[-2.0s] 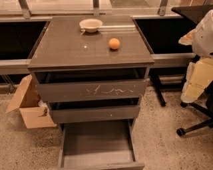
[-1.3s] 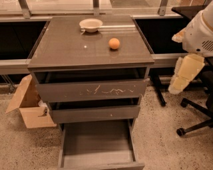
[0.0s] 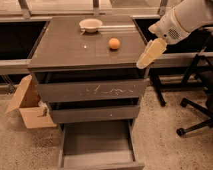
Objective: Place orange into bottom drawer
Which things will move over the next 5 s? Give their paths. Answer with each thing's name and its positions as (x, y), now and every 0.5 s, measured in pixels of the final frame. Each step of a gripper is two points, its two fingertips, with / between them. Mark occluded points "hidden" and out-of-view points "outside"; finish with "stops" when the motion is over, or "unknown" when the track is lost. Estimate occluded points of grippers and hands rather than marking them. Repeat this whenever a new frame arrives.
robot gripper: (140, 66)/(149, 29) (134, 64)/(145, 30) (125, 58)/(136, 28) (119, 56)/(133, 30) (115, 56)/(131, 34) (111, 54)/(127, 34) (109, 54)/(126, 35) (107, 53)/(124, 36) (106, 52)/(120, 38) (107, 49)/(116, 38) (108, 46)/(112, 38)

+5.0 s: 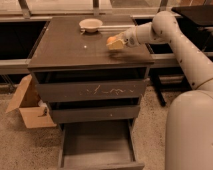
orange: (112, 42) (108, 40) (107, 40) (105, 47) (104, 56) (103, 70) (104, 76) (113, 95) (118, 107) (120, 114) (123, 121)
robot gripper: (108, 46)/(112, 38) (104, 45)/(109, 35) (103, 45)/(109, 35) (101, 53)/(105, 41) (100, 63)/(103, 50) (100, 77)/(101, 64) (101, 82)/(102, 69) (109, 102)/(111, 89) (114, 113)/(115, 100) (117, 120)/(118, 108) (119, 127)/(120, 115)

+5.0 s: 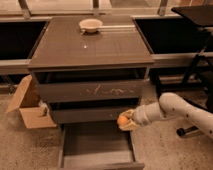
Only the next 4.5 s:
orange: (123, 121) (123, 130) (123, 134) (122, 136) (118, 137) (116, 140) (112, 142) stops
robot gripper: (119, 127)/(120, 115) (120, 136)/(121, 124) (121, 140)/(121, 129) (119, 142)/(120, 131) (115, 143)/(116, 132) (113, 145)/(114, 135) (110, 147)/(111, 137) (111, 149)/(111, 137) (114, 152)/(112, 134) (117, 154)/(113, 132)

